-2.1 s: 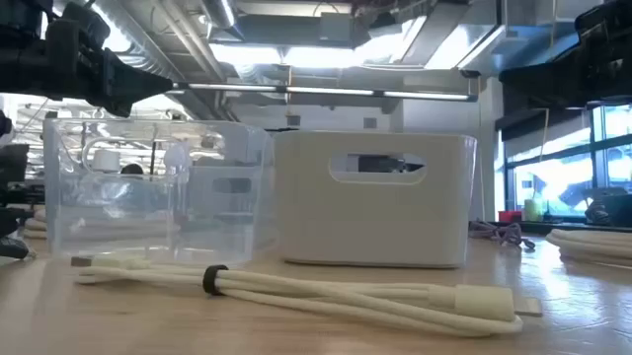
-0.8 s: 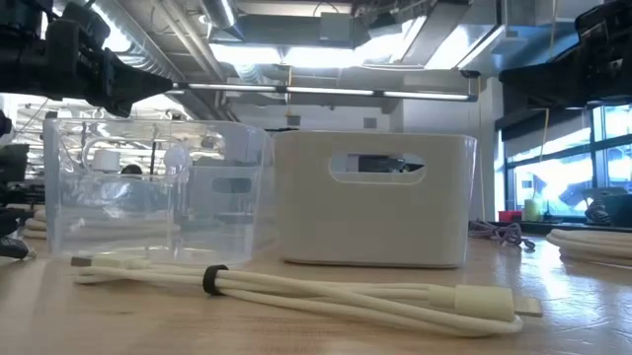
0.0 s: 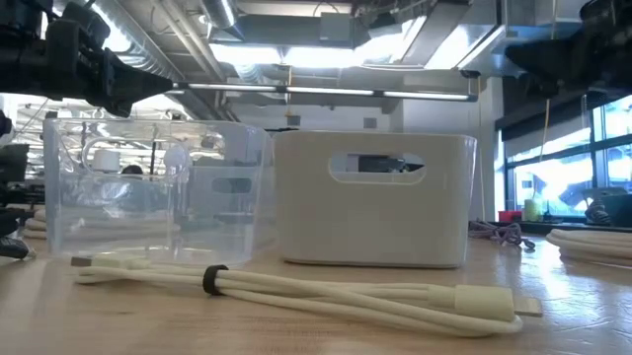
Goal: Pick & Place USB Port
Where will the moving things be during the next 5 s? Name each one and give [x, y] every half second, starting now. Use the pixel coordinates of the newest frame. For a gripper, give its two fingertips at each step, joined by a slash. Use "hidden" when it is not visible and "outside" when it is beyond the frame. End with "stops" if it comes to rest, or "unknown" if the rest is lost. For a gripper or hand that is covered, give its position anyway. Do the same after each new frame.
purple cable bundle: [495, 233] [495, 233] [495, 233] [495, 233] [495, 233] [495, 233] [491, 218] [487, 200] [473, 156] [439, 44] [410, 31]
robot's right gripper: [504, 39]/[503, 40] [510, 13]/[509, 15] outside [443, 54]/[443, 55] [502, 136]/[505, 137] [492, 191]/[511, 195] [476, 224]/[497, 227] [484, 234]/[492, 232] [446, 144]/[448, 144] [389, 17]/[389, 21] [319, 13]/[321, 17]

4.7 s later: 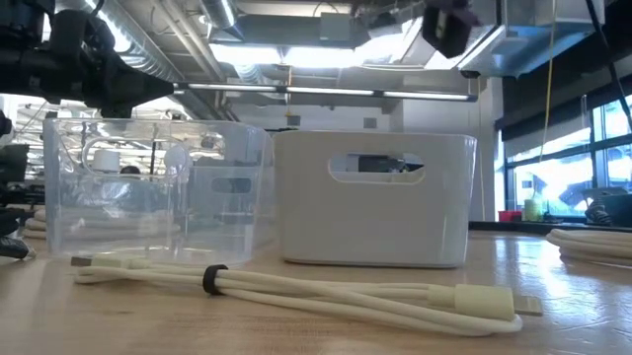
purple cable bundle: [430, 8] [397, 47] [371, 86] [376, 129] [382, 172] [385, 183] hidden hidden hidden hidden hidden
robot's left gripper: [172, 91]/[172, 90] [174, 94]/[174, 93] [171, 90]/[171, 89] [169, 89]/[169, 88] [168, 88]/[168, 88] [168, 88]/[168, 88] [168, 88]/[168, 88] [168, 88]/[168, 88] [167, 88]/[167, 88] [170, 122]/[169, 121] [177, 159]/[179, 156]
robot's right gripper: outside [275, 5]/[276, 9] [338, 93]/[341, 95] [342, 150]/[346, 151] [346, 186]/[350, 186] [347, 203]/[351, 203] [350, 217]/[357, 216] [346, 205]/[365, 203] [331, 27]/[348, 32] outside outside

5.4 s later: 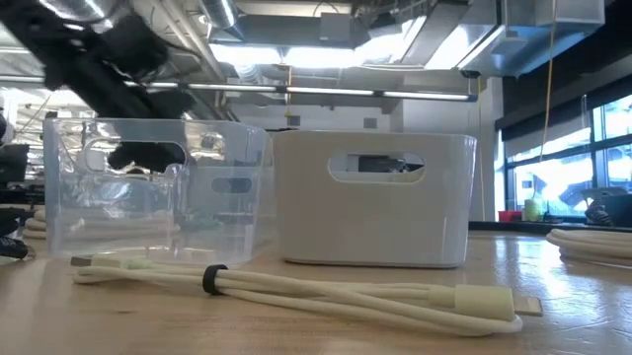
robot's left gripper: [188, 180]/[198, 174] [189, 212]/[205, 208] [180, 226]/[197, 223] [191, 226]/[203, 225] [204, 216]/[204, 216] [232, 120]/[232, 120] outside outside stops

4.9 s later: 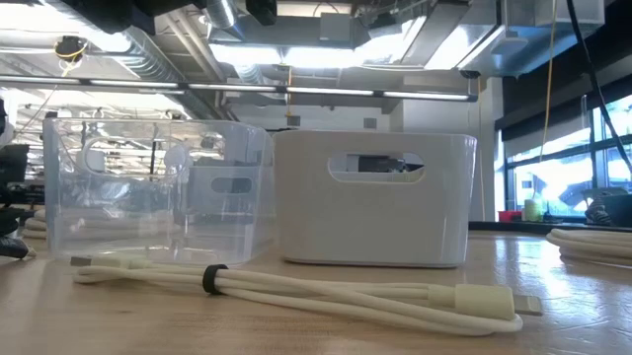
green cable bundle: hidden hidden hidden hidden hidden [373, 143] [382, 170] [385, 185] hidden hidden hidden
robot's right gripper: outside outside outside outside/[375, 0] [347, 88]/[348, 89] [343, 150]/[344, 151] [340, 176]/[341, 176] [345, 187]/[346, 187] [345, 187]/[357, 186] [377, 61]/[383, 59] outside

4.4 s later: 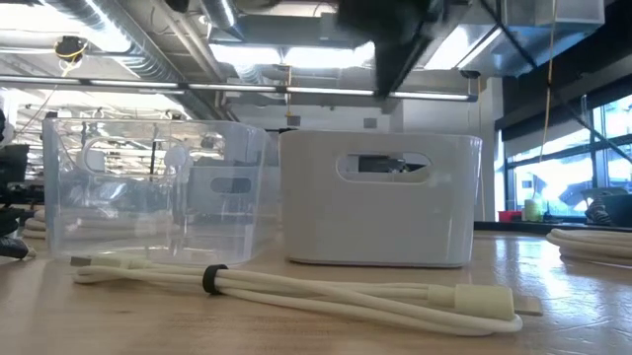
robot's left gripper: outside outside [61, 28]/outside [9, 51]/outside outside outside outside outside outside outside outside
robot's right gripper: [376, 90]/[384, 85] outside outside outside outside outside outside outside [618, 16]/[619, 18] outside [344, 13]/[345, 16]

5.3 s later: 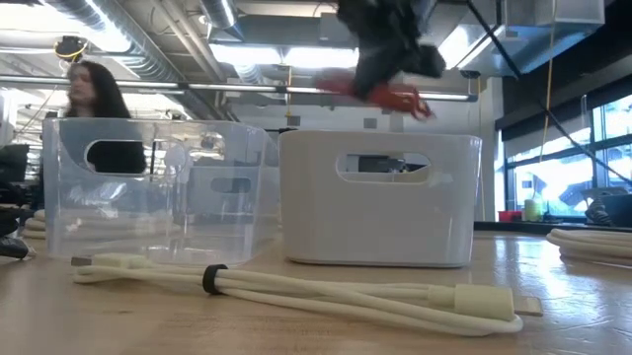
red cable bundle: [376, 95] [370, 130] [364, 163] [369, 173] [371, 180] [371, 182] hidden hidden hidden hidden hidden
robot's right gripper: [352, 96]/[355, 98] [332, 119]/[336, 122] [326, 158]/[331, 160] [343, 149]/[347, 151] [351, 186]/[355, 187] [340, 186]/[361, 192] [323, 58]/[336, 62] outside outside outside outside/[235, 17]

